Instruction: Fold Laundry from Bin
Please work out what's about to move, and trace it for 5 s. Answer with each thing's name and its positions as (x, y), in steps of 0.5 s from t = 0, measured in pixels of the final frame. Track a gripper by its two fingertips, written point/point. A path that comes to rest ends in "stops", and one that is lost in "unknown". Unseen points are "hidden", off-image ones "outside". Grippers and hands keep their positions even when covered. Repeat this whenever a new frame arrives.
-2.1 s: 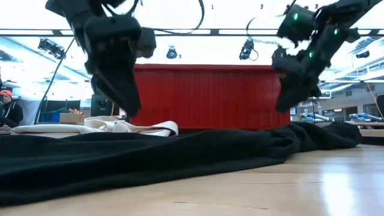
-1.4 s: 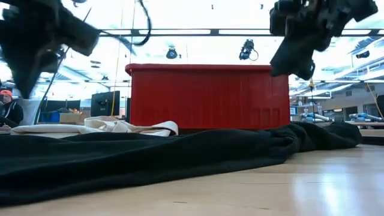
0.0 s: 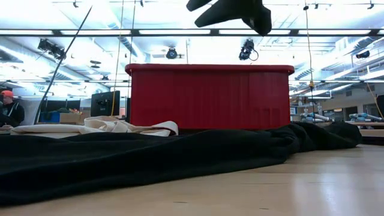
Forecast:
black garment: (150, 157) (150, 157) (150, 157) (150, 154) (148, 160) (145, 161) (144, 160) (144, 156) (143, 153) (141, 150) (138, 148)
robot's left gripper: outside outside outside outside outside (61, 7)/(60, 7) outside outside outside outside outside
robot's right gripper: (191, 13)/(199, 28) (212, 23)/(218, 38) (230, 12)/(233, 28) (234, 4)/(235, 21) outside outside/(105, 37) (86, 40)/(111, 71) (112, 91)/(128, 101) (88, 117)/(104, 124) (91, 149)/(94, 149) (84, 94)/(90, 99)

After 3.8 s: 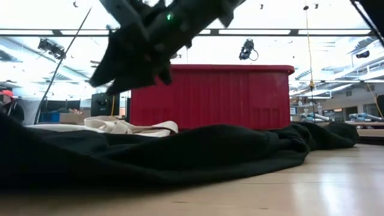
black garment: (144, 154) (142, 151) (139, 149) (137, 149) (136, 151) (135, 149) (133, 139) (132, 130) (133, 122) (137, 120) (141, 122)
robot's left gripper: outside outside outside outside outside outside outside outside outside outside (165, 23)/outside
robot's right gripper: (96, 87)/(112, 95) (86, 147)/(99, 146) (85, 97)/(92, 101) (98, 105)/(99, 106) (180, 77)/(181, 78) (247, 113)/(247, 113) (266, 132)/(267, 132) (257, 83)/(260, 93) outside/(176, 40) (150, 5)/(153, 13) (164, 25)/(164, 26)

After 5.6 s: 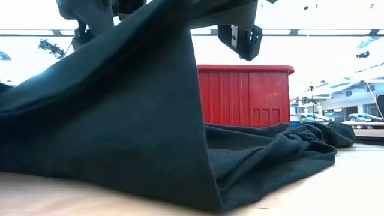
black garment: (147, 126) (148, 127) (149, 129) (151, 130) (152, 130) (152, 130) (152, 130) (155, 132) (159, 134) (160, 134) (164, 131)
robot's left gripper: (110, 74)/(110, 48) (107, 116)/(109, 105) (97, 118)/(95, 116) (97, 113)/(95, 111) (97, 91)/(90, 85) (95, 105)/(67, 93) (85, 126)/(63, 116) (79, 111)/(77, 110) (84, 88)/(81, 86) (81, 83)/(79, 82) (95, 64)/(94, 63)
robot's right gripper: (169, 26)/(169, 27) (168, 27)/(168, 28) (169, 27)/(169, 29) (178, 40)/(179, 41) (177, 40)/(178, 41) (176, 41)/(176, 43) (175, 41)/(176, 42) (176, 43)/(177, 44) (198, 63)/(198, 64) (198, 61)/(198, 62) (209, 71)/(210, 72)

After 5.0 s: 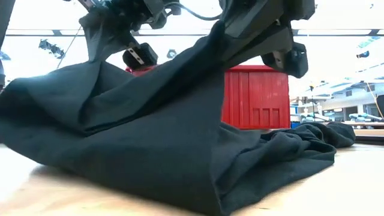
black garment: (164, 131) (196, 127) (220, 129) (232, 136) (239, 140) (253, 138) (256, 141) (256, 142) (253, 141) (242, 140) (235, 139)
robot's left gripper: (95, 64)/(94, 63) (131, 86)/(128, 85) (163, 98)/(161, 97) (186, 117)/(185, 117) (222, 105)/(221, 105) (192, 84)/(190, 78) (209, 97)/(208, 91) (211, 119)/(209, 116) (215, 111)/(215, 111) (197, 107)/(197, 107) (202, 104)/(206, 100)
robot's right gripper: (209, 71)/(210, 72) (255, 48)/(256, 49) (299, 74)/(300, 74) (313, 113)/(313, 113) (327, 128)/(333, 128) (337, 101)/(349, 101) (334, 94)/(349, 98) (323, 89)/(341, 98) (323, 90)/(340, 98) (333, 87)/(351, 97) (331, 87)/(350, 97)

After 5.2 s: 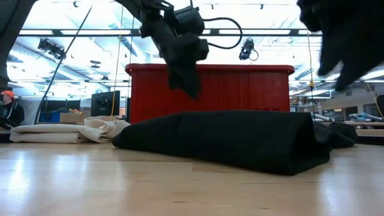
black garment: (235, 139) (235, 139) (235, 139) (235, 139) (235, 137) (237, 128) (239, 119) (259, 84) (264, 75) (286, 86) (308, 102)
robot's left gripper: (195, 99)/(198, 90) (115, 120)/(100, 112) (113, 129)/(93, 132) (129, 136)/(106, 143) (123, 148)/(122, 148) (120, 148)/(118, 148) (120, 123)/(119, 123) (134, 47)/(132, 47) outside outside (232, 50)/(232, 50)
robot's right gripper: (319, 76)/(336, 90) (286, 78)/(295, 101) (234, 93)/(248, 99) (232, 90)/(254, 99) (232, 88)/(256, 101) (248, 179)/(262, 172) (268, 117)/(269, 118) outside outside outside outside

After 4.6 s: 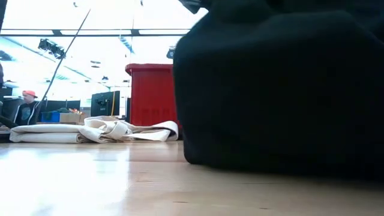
black garment: (291, 89) (312, 105) (318, 119) (318, 128) (318, 128) (318, 132) (318, 135) (318, 135) (314, 134) (307, 133) (310, 134)
robot's left gripper: (217, 4)/(216, 4) (238, 56)/(238, 56) (240, 94)/(240, 94) (227, 114)/(230, 115) (240, 62)/(242, 48) (252, 106)/(258, 90) (246, 122)/(257, 108) (271, 77)/(278, 56) (247, 149)/(256, 142) (242, 78)/(248, 64) (251, 131)/(263, 128)
robot's right gripper: outside outside outside outside (374, 54)/outside (368, 111)/(380, 122) (377, 133)/outside (337, 87)/(353, 98) (371, 120)/outside (373, 104)/(370, 109) (340, 124)/(343, 126)

